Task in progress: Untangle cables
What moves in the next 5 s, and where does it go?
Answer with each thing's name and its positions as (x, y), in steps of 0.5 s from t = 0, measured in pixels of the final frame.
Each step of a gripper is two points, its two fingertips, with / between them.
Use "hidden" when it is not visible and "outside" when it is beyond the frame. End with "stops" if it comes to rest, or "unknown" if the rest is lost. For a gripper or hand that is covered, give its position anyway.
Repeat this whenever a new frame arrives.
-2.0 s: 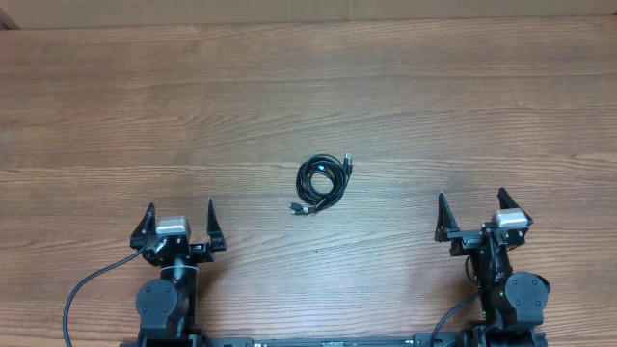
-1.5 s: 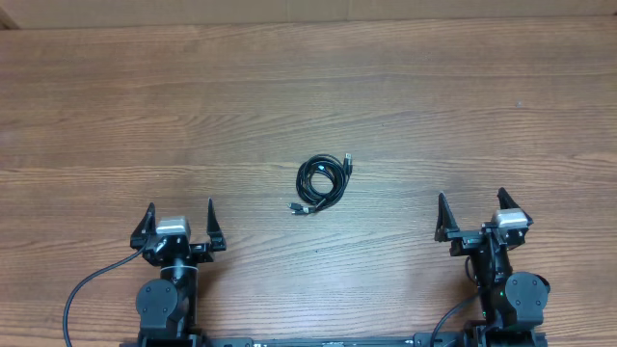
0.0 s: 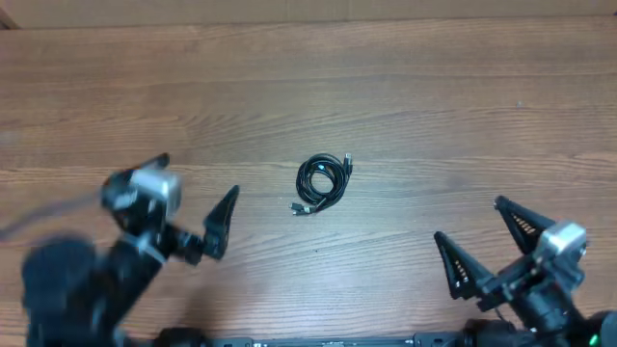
short black cable: (325, 181) (325, 181) (325, 181) (325, 181) (325, 179) (328, 168) (328, 166) (328, 169) (325, 170) stops
robot's left gripper: (169, 159)/(233, 186) (231, 152)/(271, 154) (269, 170)/(303, 162) (302, 175)/(317, 172) (305, 181)/(315, 180) (308, 182)/(308, 182) (316, 164)/(317, 164) (315, 170)/(316, 170) (303, 163)/(309, 162) (281, 145)/(300, 143) (296, 165)/(312, 161)
robot's right gripper: (440, 232)/(494, 198) (416, 183)/(446, 166) (353, 184)/(388, 187) (343, 183)/(388, 193) (344, 182)/(389, 192) (346, 180)/(391, 191) (341, 161)/(385, 177) (354, 163)/(357, 164) (337, 163)/(360, 170) (325, 163)/(362, 172) (331, 163)/(374, 173)

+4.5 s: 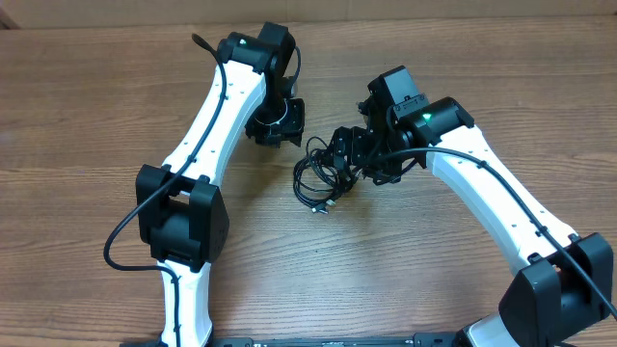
short black cable: (325, 173) (324, 175) (323, 176) (321, 177) (316, 175) (312, 166) (308, 156) (311, 160) (314, 161) (315, 158) (313, 145)
robot's left gripper: (281, 145)/(300, 143) (296, 165)/(312, 161) (308, 166)/(310, 166) (308, 161)/(308, 161) (326, 144)/(326, 144) (311, 113)/(312, 113) (296, 102)/(296, 102) (309, 127)/(310, 127) (310, 119)/(310, 119) (313, 104)/(313, 104) (290, 113)/(296, 104)
robot's right gripper: (325, 163)/(362, 172) (331, 163)/(374, 173) (331, 163)/(375, 173) (330, 163)/(373, 172) (323, 166)/(366, 175) (331, 188)/(331, 188) (355, 192)/(369, 195) (312, 161)/(344, 157) (302, 141)/(328, 134) (303, 125)/(317, 120) (309, 120)/(309, 120)

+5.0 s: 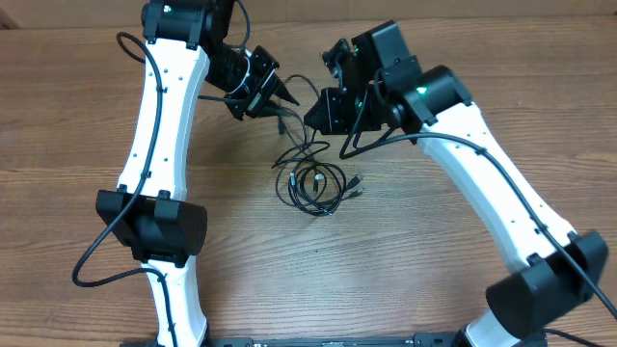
short black cable: (313, 145) (323, 141) (333, 137) (346, 128) (352, 123) (352, 123) (354, 124) (358, 125) (358, 125) (361, 135) (361, 141)
long black coiled cable: (313, 181) (317, 180) (321, 178) (324, 179) (325, 179) (325, 179) (326, 179) (328, 178) (329, 177) (326, 173) (325, 169)
robot's left gripper: (290, 113)/(296, 104) (276, 122)/(307, 104) (275, 121)/(309, 105) (300, 115)/(326, 106) (299, 123)/(331, 114) (307, 124)/(334, 110) (324, 119)/(347, 103) (332, 124)/(352, 111) (339, 117)/(350, 110) (316, 103)/(316, 103) (300, 108)/(306, 101)
robot's right gripper: (309, 120)/(309, 120) (302, 50)/(302, 50) (345, 56)/(345, 56) (357, 63)/(357, 63) (356, 62)/(356, 62) (355, 66)/(355, 66) (356, 70)/(356, 70) (356, 72)/(356, 72) (356, 73)/(356, 73) (404, 97)/(404, 97) (432, 110)/(432, 110)

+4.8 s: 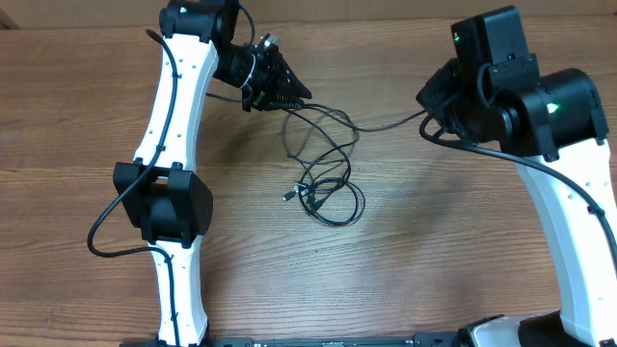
short black cable: (363, 141) (355, 139) (343, 133) (354, 133) (354, 115) (374, 101) (366, 94) (376, 89) (379, 89) (366, 82) (359, 65)
robot's left gripper: (305, 102)/(311, 96) (296, 125)/(317, 113) (300, 125)/(319, 118) (269, 122)/(296, 112) (299, 99)/(325, 99) (335, 96)/(353, 112) (366, 91)/(377, 104) (376, 104)/(381, 110) (377, 108)/(378, 110) (362, 82)/(362, 82) outside
robot's right gripper: (436, 103)/(436, 103) (375, 103)/(375, 103) (317, 66)/(317, 66) (380, 73)/(380, 73) (349, 34)/(349, 34) outside outside outside outside (470, 0)/(468, 18) (491, 52)/(512, 103)

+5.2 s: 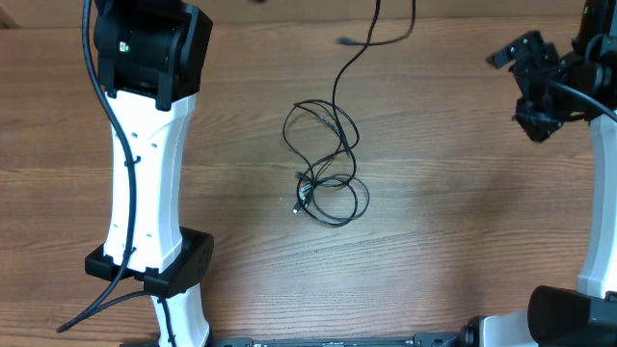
short black cable: (360, 55) (330, 40) (262, 13) (208, 40) (151, 61) (138, 68) (135, 70) (135, 70) (133, 67) (130, 63) (124, 68)
robot's left gripper: outside outside outside outside (72, 13)/(77, 1) (26, 85)/(42, 60) (82, 93)/(112, 69) (89, 112)/(114, 94) (95, 105)/(105, 98) (66, 52)/(66, 52) (30, 71)/(43, 57)
robot's right gripper: (490, 67)/(517, 116) (492, 91)/(524, 139) stops

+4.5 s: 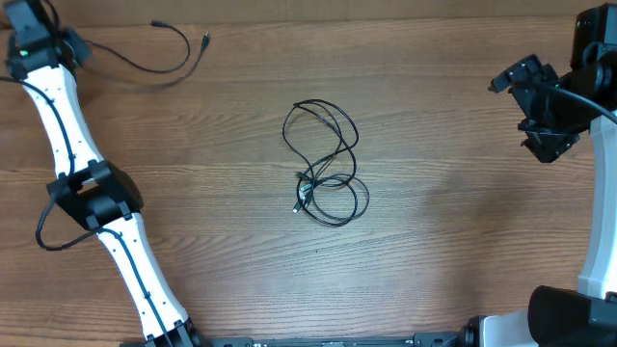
short black cable: (130, 63) (124, 68) (118, 74) (118, 74) (117, 72) stops
robot's left gripper: (66, 52)/(66, 52) (30, 71)/(43, 57) (77, 87)/(98, 64) (169, 87)/(169, 87) (157, 108)/(157, 108) (130, 94)/(133, 93) (128, 85)/(147, 70) (228, 76)/(249, 56) (302, 97)/(333, 84) (338, 118)/(369, 108) (341, 110)/(347, 107)

